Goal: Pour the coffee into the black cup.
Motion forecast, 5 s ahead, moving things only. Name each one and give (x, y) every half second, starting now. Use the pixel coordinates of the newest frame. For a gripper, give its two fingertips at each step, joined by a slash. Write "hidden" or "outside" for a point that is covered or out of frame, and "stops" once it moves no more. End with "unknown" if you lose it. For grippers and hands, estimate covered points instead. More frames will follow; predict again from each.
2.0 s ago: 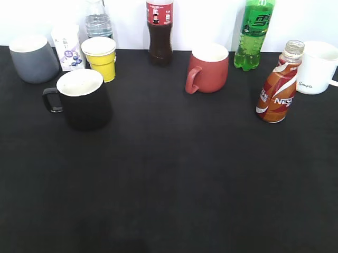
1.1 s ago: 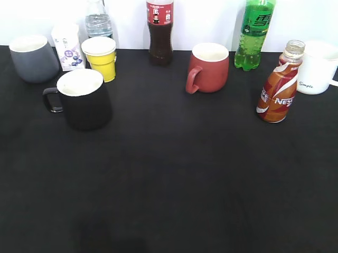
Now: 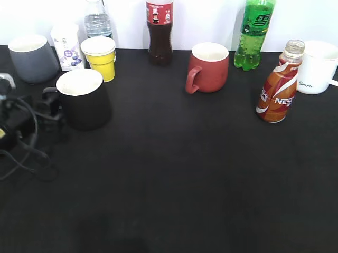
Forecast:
black mug: (82, 100) (84, 98) (92, 90) (97, 83) (103, 76) (103, 76) (103, 76) (113, 79) (161, 90) (212, 96) (211, 96)
Nescafe coffee bottle: (279, 85) (279, 85) (279, 85) (279, 85) (279, 85) (279, 85) (280, 84) (281, 73) (283, 28) (272, 16) (269, 12)
robot's left gripper: (31, 100)/(55, 101) (37, 92)/(60, 93) (68, 78)/(70, 78) (65, 72)/(66, 72) (82, 55)/(84, 56) (83, 56)/(84, 56) (83, 56)/(84, 56) (84, 56)/(86, 57) (156, 57)/(157, 58) (190, 64)/(192, 65) (189, 63)/(191, 64)
robot's right gripper: outside outside outside outside outside (315, 95)/outside (267, 113)/(297, 105) (255, 92)/(276, 87) (243, 43)/(268, 22) (243, 14)/outside (249, 10)/outside

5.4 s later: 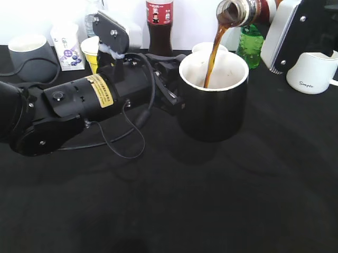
black mug: (211, 95) (209, 99) (209, 101) (209, 102) (209, 102) (208, 103) (209, 100) (159, 82) (77, 60) (77, 88) (78, 86)
Nescafe coffee bottle: (267, 8) (267, 7) (267, 7) (266, 7) (267, 6) (267, 6) (268, 9) (273, 10) (279, 6) (279, 6) (279, 10)
robot's left gripper: (189, 63)/(191, 64) (188, 66)/(190, 67) (187, 69)/(189, 70) (187, 70)/(188, 71) (187, 70)/(188, 71) (187, 70)/(188, 71) (187, 71)/(188, 72) (151, 49)/(152, 49) (48, 41)/(50, 41) (51, 76)/(53, 76) (37, 79)/(52, 79)
robot's right gripper: (250, 9)/outside (252, 7)/outside (253, 7)/outside (254, 7)/outside (257, 4)/outside (259, 2)/outside (260, 4)/outside (248, 14)/outside (253, 10)/(280, 1) stops

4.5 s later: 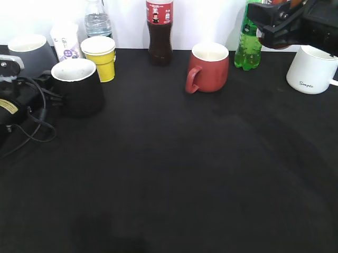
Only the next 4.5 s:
Nescafe coffee bottle: (279, 6) (279, 8) (271, 49) (268, 65) (266, 74) stops
robot's left gripper: (51, 76)/(53, 76) (38, 78)/(53, 78) (6, 53)/(24, 57) (7, 55)/(24, 58) (7, 55)/(24, 59) (5, 114)/(24, 112) outside outside stops
robot's right gripper: (253, 10)/(281, 1) (253, 10)/(281, 1) (243, 67)/(267, 62) (245, 79)/(268, 78) (245, 99)/(270, 97) (265, 115)/(293, 112) outside outside stops

